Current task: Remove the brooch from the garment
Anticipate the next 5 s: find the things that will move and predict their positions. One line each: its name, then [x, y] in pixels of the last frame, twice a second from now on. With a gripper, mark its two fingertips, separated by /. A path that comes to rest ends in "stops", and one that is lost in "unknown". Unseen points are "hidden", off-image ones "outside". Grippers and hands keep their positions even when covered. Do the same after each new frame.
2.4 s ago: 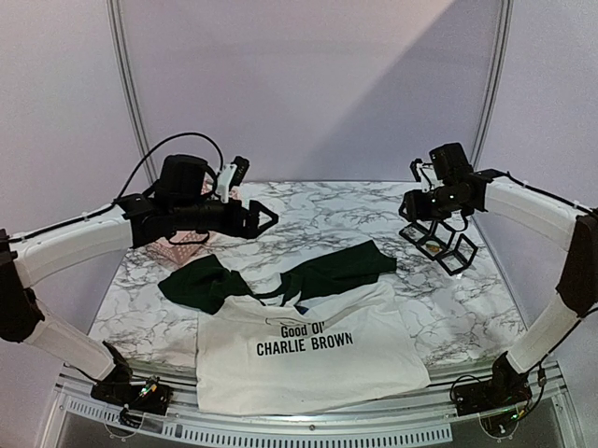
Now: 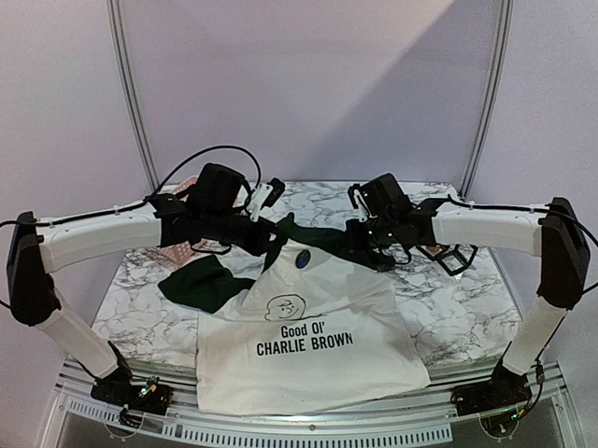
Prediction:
round blue brooch with silver back: [303, 259] [299, 278] [295, 289] [295, 289] [295, 291] [296, 290] [297, 288] [304, 274] [308, 274] stops
robot's left gripper: [285, 241]/[286, 241] [291, 250]/[291, 250] [269, 238]/[280, 243] [279, 266]/[299, 270] [277, 277]/[296, 281] [264, 272]/[290, 280] [285, 283]/[286, 283] [298, 263]/[299, 263] [303, 262]/[303, 262] stops
robot's right gripper: [348, 237]/[348, 237] [334, 259]/[352, 255] [316, 278]/[331, 271] [309, 282]/[323, 275] [308, 300]/[320, 294] [300, 292]/[313, 285] [300, 294]/[311, 289] [304, 286]/[316, 280] [303, 275]/[314, 272] [303, 275]/[309, 274] [303, 270]/[313, 268]

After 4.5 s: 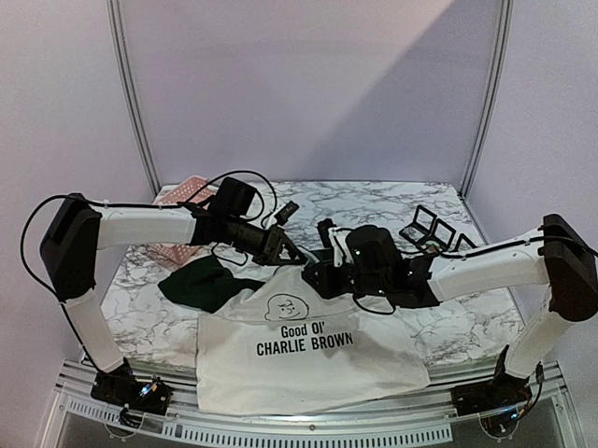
robot's left gripper: [304, 261]/[304, 260] [303, 260]/[304, 260] [303, 258]/[303, 258] [303, 259]/[303, 258] [302, 259]/[303, 259] [297, 260]/[300, 260] [279, 248]/[295, 253] [284, 256]/[297, 266] [292, 273]/[303, 285] [298, 283]/[305, 292] [300, 285]/[305, 291]
robot's right gripper: [303, 274]/[309, 273] [304, 269]/[313, 268] [306, 267]/[314, 266] [297, 272]/[307, 270] [303, 269]/[307, 269] [310, 267]/[311, 267] [314, 270]/[314, 270] [319, 276]/[319, 276] [320, 276]/[320, 276] [318, 285]/[319, 285] [317, 285]/[317, 285]

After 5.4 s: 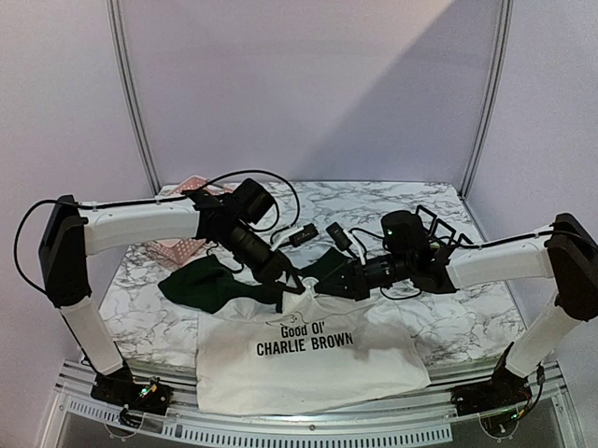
robot's right gripper: [316, 288]/[316, 288] [317, 287]/[320, 282] [321, 286]/[325, 280] [317, 290]/[320, 286] [316, 291]/[318, 289] [314, 290]/[314, 290] [312, 292]/[313, 291] [318, 284]/[321, 281] [321, 286]/[324, 284] [318, 283]/[320, 282] [317, 283]/[317, 282]

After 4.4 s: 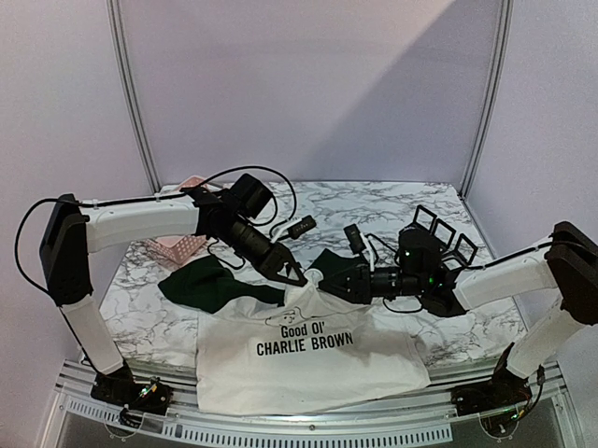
round blue brooch with silver back: [314, 277] [314, 277] [314, 278] [315, 278] [315, 278] [317, 279] [320, 281] [330, 274] [341, 263] [334, 259] [324, 263]
robot's left gripper: [303, 282]/[304, 282] [303, 282]/[304, 282] [298, 278]/[307, 283] [295, 280]/[301, 284] [298, 285]/[298, 285] [298, 282]/[299, 282] [298, 278]/[298, 278] [293, 273]/[294, 274] [252, 234]/[275, 244] [278, 232]/[291, 245] [297, 254]/[303, 264]
robot's right gripper: [320, 285]/[322, 284] [316, 282]/[317, 281] [318, 283]/[318, 283] [318, 282]/[318, 282] [319, 283]/[320, 282] [321, 282]/[322, 282] [324, 286]/[324, 285] [334, 280]/[334, 280] [347, 265]/[347, 265] [339, 263]/[339, 263] [329, 265]/[329, 265]

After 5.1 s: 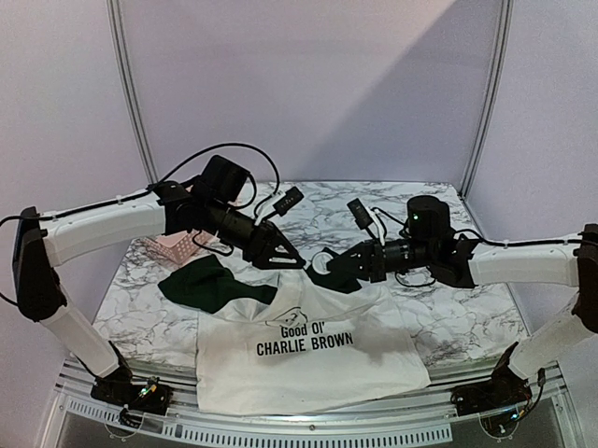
round blue brooch with silver back: [322, 263] [319, 267] [315, 271] [316, 268] [316, 265] [317, 254] stops
robot's left gripper: [298, 256]/[303, 266] [301, 266]/[305, 272] [304, 271]/[307, 274] [306, 274]/[307, 275] [308, 273]/[309, 274] [308, 255]/[308, 255] stops
robot's right gripper: [328, 267]/[328, 267] [323, 270]/[323, 270] [320, 274]/[320, 274] [318, 275]/[318, 275] [317, 276]/[318, 273] [318, 274]/[320, 270] [317, 267]/[320, 263] [317, 260]/[319, 258] [315, 257]/[317, 256] stops

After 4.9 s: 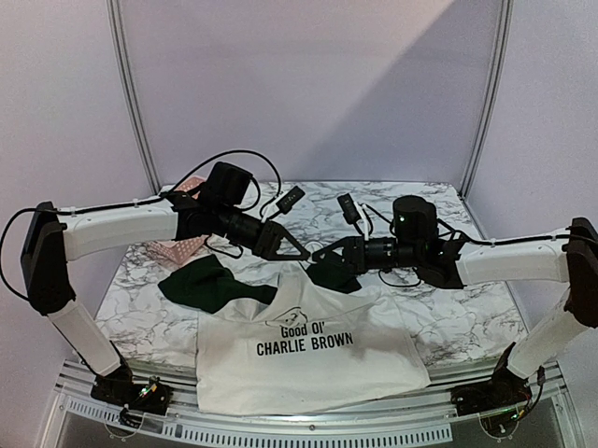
round blue brooch with silver back: [315, 252] [314, 250] [314, 250] [313, 250] [311, 244] [314, 252] [316, 260] [317, 263] [317, 264] [317, 264] [327, 250]
robot's left gripper: [308, 257]/[308, 257] [308, 255]/[308, 255] [307, 254]/[307, 254] [306, 254]/[306, 254] [303, 246]/[304, 246] [308, 258]/[308, 258] [311, 266]/[311, 266] [311, 268]/[311, 268] [311, 268]/[311, 268] [310, 268]/[310, 268] [292, 243]/[306, 252]
robot's right gripper: [315, 256]/[316, 255] [315, 254]/[316, 254] [315, 254]/[316, 254] [316, 254]/[321, 253] [339, 255]/[344, 251] [335, 263]/[336, 260] [330, 260]/[330, 258] [327, 261]/[327, 261] [325, 261]/[325, 260] [322, 263]/[322, 263] [331, 251]/[331, 251]

